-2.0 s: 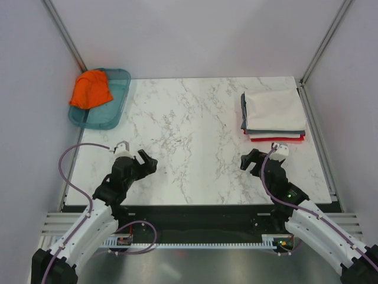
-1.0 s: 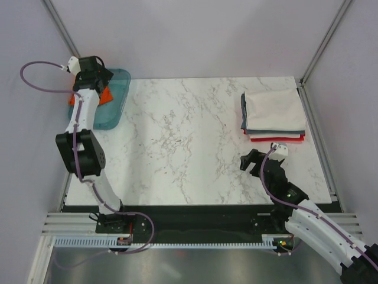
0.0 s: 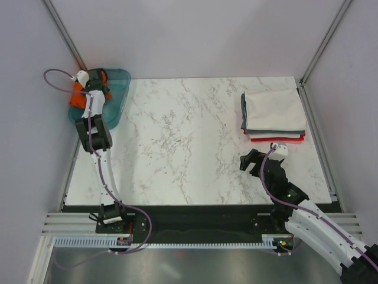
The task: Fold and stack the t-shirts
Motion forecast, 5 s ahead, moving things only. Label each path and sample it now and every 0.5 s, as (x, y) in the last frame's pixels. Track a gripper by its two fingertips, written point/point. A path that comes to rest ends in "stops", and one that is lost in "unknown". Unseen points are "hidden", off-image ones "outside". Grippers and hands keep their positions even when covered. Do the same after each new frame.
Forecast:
orange t-shirt: (90, 91) (90, 89) (104, 75) (169, 71) (209, 121) (209, 144) (209, 154) stops
robot's left gripper: (96, 101)/(102, 93) (99, 93)/(99, 93) (93, 44)/(93, 44) outside (166, 130)/(177, 118) (165, 136)/(180, 129) (160, 152)/(175, 148) (168, 150)/(184, 149) (180, 147)/(196, 149) (198, 144)/(212, 148) (205, 149)/(217, 153)
robot's right gripper: (241, 157)/(258, 161) (241, 158)/(258, 162) (240, 158)/(257, 162) (240, 157)/(257, 161) (241, 156)/(258, 160) (237, 160)/(249, 162) (239, 165)/(243, 165) (229, 178)/(239, 179) (233, 183)/(239, 185) (235, 186)/(235, 186) (238, 180)/(238, 180)

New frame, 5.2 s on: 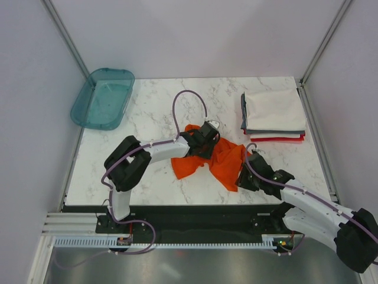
orange t-shirt: (209, 154) (209, 155) (209, 156) (208, 155) (205, 152) (198, 139) (200, 130) (211, 138) (208, 135) (216, 139) (201, 150)
robot's left gripper: (204, 153)/(210, 155) (203, 149)/(203, 149) (188, 147)/(188, 147) (177, 145)/(177, 145) (162, 141)/(162, 141) (138, 120)/(138, 120) (114, 118)/(114, 118) (128, 123)/(128, 123) (102, 107)/(102, 107) (114, 113)/(114, 113) (136, 120)/(136, 120)
robot's right gripper: (236, 183)/(240, 185) (233, 186)/(239, 188) (229, 187)/(235, 189) (226, 190)/(230, 191) (225, 168)/(225, 168) (241, 94)/(241, 94) (268, 85)/(268, 85) (252, 81)/(252, 81) (287, 67)/(287, 67) (296, 63)/(296, 63) (225, 76)/(225, 76)

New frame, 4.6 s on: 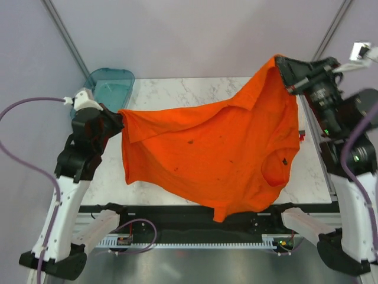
orange t-shirt: (219, 146) (195, 151) (195, 145) (195, 145) (195, 145) (195, 145) (195, 145) (195, 145) (195, 145) (199, 137) (204, 130)
stack of folded t-shirts: (273, 115) (273, 115) (273, 115) (273, 115) (273, 115) (281, 116) (287, 117) stops
robot's left gripper: (120, 115)/(120, 115) (137, 119)/(137, 119) (133, 108)/(140, 103) (129, 106)/(140, 97) (139, 125)/(149, 118) (139, 127)/(150, 120) (141, 136)/(151, 130) (142, 141)/(152, 134) (144, 142)/(154, 136) (142, 145)/(153, 138) (137, 149)/(148, 143)
robot's right gripper: (277, 55)/(277, 55) (222, 78)/(222, 78) (218, 72)/(223, 76) (223, 91)/(223, 91) (238, 112)/(238, 112) (248, 117)/(248, 117) (257, 116)/(257, 116) (243, 108)/(243, 108) (227, 113)/(227, 113) (232, 108)/(232, 108) (237, 99)/(239, 100)

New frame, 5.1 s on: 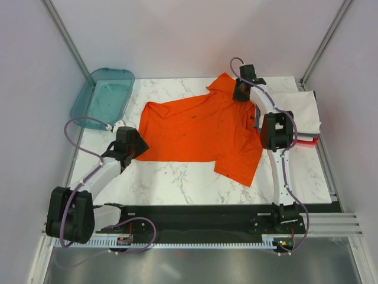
orange t-shirt: (206, 129) (206, 129) (206, 129) (206, 129) (206, 129) (205, 130) (204, 131) (204, 130) (200, 122) (203, 107) (204, 94)
robot's left gripper: (136, 151)/(146, 144) (135, 158)/(143, 153) (132, 163)/(138, 157) (133, 160)/(136, 156) (136, 156)/(136, 156) (135, 160)/(135, 160) (135, 160)/(135, 160) (135, 161)/(135, 161) (134, 157)/(134, 157) (131, 113)/(131, 113) (107, 83)/(107, 83)
robot's right gripper: (234, 99)/(238, 100) (228, 92)/(230, 92) (225, 129)/(225, 129) (234, 138)/(234, 138) (240, 151)/(245, 153) (247, 169)/(254, 172) (248, 181)/(254, 184) (248, 183)/(248, 183) (242, 149)/(242, 149) (248, 80)/(248, 80) (274, 52)/(274, 52)

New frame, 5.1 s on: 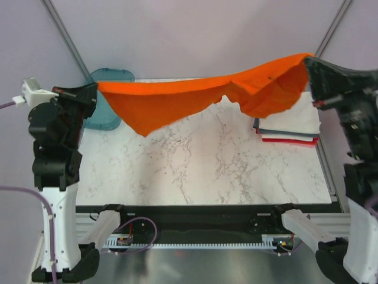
orange t-shirt: (204, 92) (219, 139) (193, 117) (200, 48) (189, 95) (192, 112) (192, 122) (192, 132) (193, 134) (193, 126) (193, 124)
robot's left gripper: (95, 83)/(95, 83) (85, 78)/(85, 78) (118, 82)/(118, 82) (110, 30)/(110, 30) (135, 113)/(135, 113) (138, 130)/(138, 130) (130, 148)/(130, 148) (127, 158)/(127, 158) (127, 160)/(127, 160) (125, 146)/(125, 146) (125, 137)/(125, 137)
robot's right gripper: (308, 53)/(308, 53) (350, 37)/(350, 37) (254, 43)/(254, 43) (279, 3)/(279, 3) (247, 94)/(247, 94) (245, 120)/(245, 120) (240, 144)/(240, 144) (247, 159)/(247, 159) (247, 152)/(247, 152) (250, 125)/(250, 125) (248, 114)/(248, 114)

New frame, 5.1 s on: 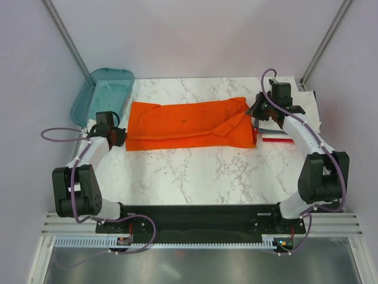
robot's left gripper: (125, 136)/(125, 136) (126, 133)/(126, 133) (127, 131)/(127, 131) (127, 130)/(127, 130) (127, 132)/(128, 126) (124, 133)/(126, 125) (128, 154)/(129, 147) (130, 150)/(131, 144) (128, 148)/(128, 148) (124, 149)/(124, 149) (123, 149)/(123, 149)
robot's right gripper: (247, 113)/(247, 113) (245, 110)/(245, 110) (244, 106)/(244, 106) (242, 103)/(242, 103) (238, 101)/(243, 104) (239, 111)/(245, 115) (236, 141)/(241, 146) (244, 138)/(248, 143) (248, 142)/(252, 148) (247, 139)/(250, 146) (251, 142)/(251, 142)

